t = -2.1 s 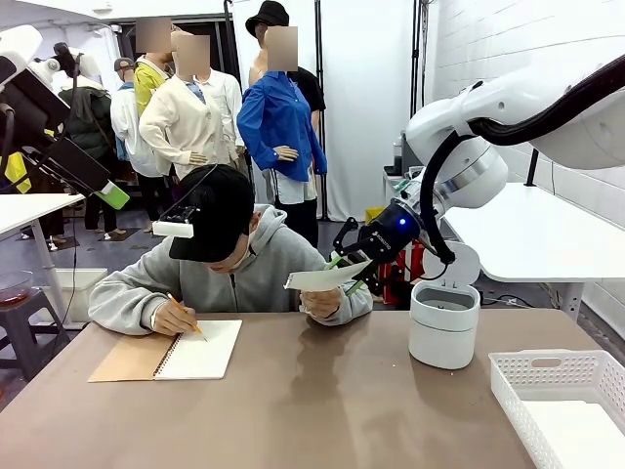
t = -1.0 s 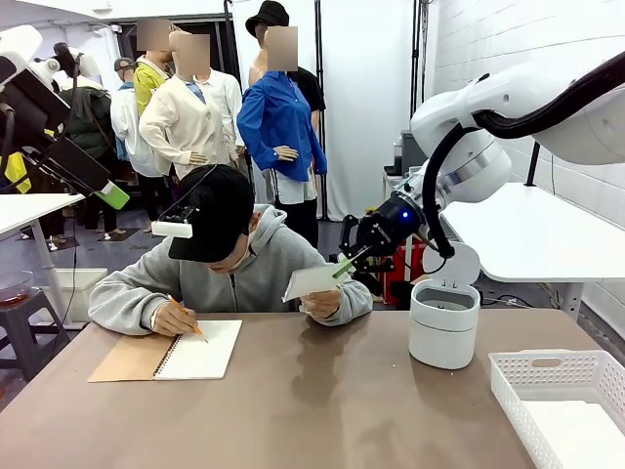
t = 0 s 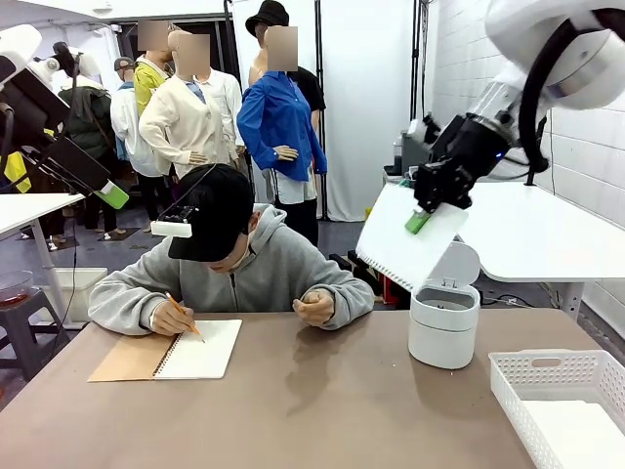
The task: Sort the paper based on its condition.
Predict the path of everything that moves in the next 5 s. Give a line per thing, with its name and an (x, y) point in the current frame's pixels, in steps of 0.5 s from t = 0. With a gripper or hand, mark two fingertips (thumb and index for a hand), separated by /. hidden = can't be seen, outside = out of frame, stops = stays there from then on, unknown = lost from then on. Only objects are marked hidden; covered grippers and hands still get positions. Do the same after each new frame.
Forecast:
torn white notebook sheet: (411, 237) (430, 239) (450, 240) (473, 251) (516, 300) (558, 348) (578, 386) (582, 407) (582, 414) stops
robot's right gripper: (411, 233)/(410, 233) (452, 220)/(452, 220) (451, 219)/(451, 219) (487, 253)/(487, 253) (547, 307)/(547, 307) (581, 350)/(580, 350) (591, 386)/(590, 386) (585, 410)/(585, 410) (584, 413)/(584, 413) (596, 414)/(579, 410) outside/(586, 391)

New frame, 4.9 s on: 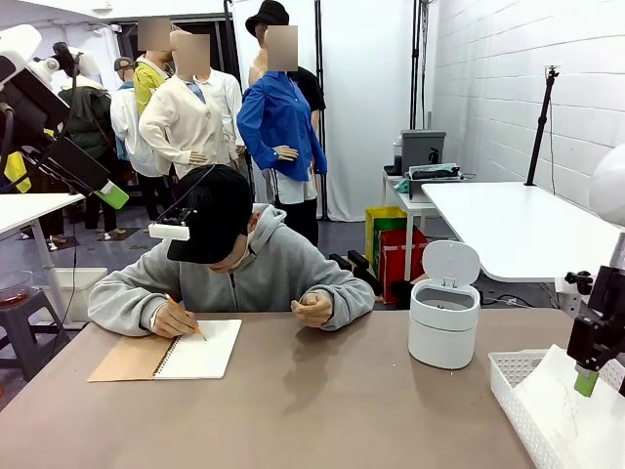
torn white notebook sheet: (579, 414) (578, 433) stops
hand on the right: (303, 300)/(292, 303) (303, 300)/(292, 303) (303, 300)/(292, 303) (303, 300)/(292, 303) (303, 300)/(292, 303) (303, 300)/(292, 303) (303, 300)/(292, 303) (303, 300)/(292, 303) (302, 300)/(292, 303) (292, 303)/(282, 306) (243, 320)/(234, 321)
robot's right gripper: outside/(586, 398) outside/(584, 363) outside/(585, 342) outside/(584, 348) (580, 313)/(553, 328) (459, 244)/(442, 263) (369, 207)/(349, 220) (341, 160)/(316, 173) stops

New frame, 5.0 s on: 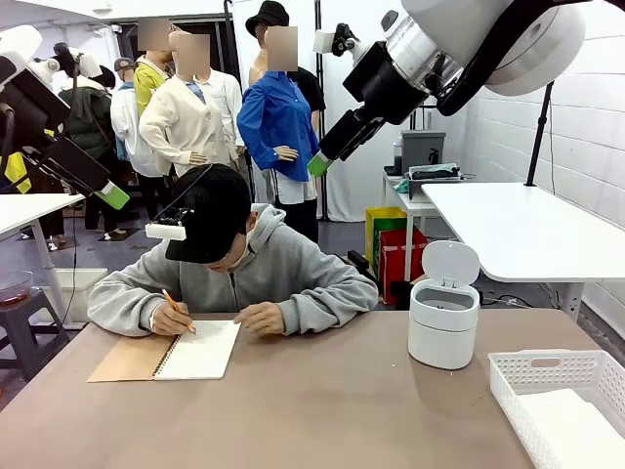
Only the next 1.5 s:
hand on the right: (243, 320)/(234, 321) (240, 322)/(231, 332) (237, 323)/(229, 338) (237, 323)/(229, 338)

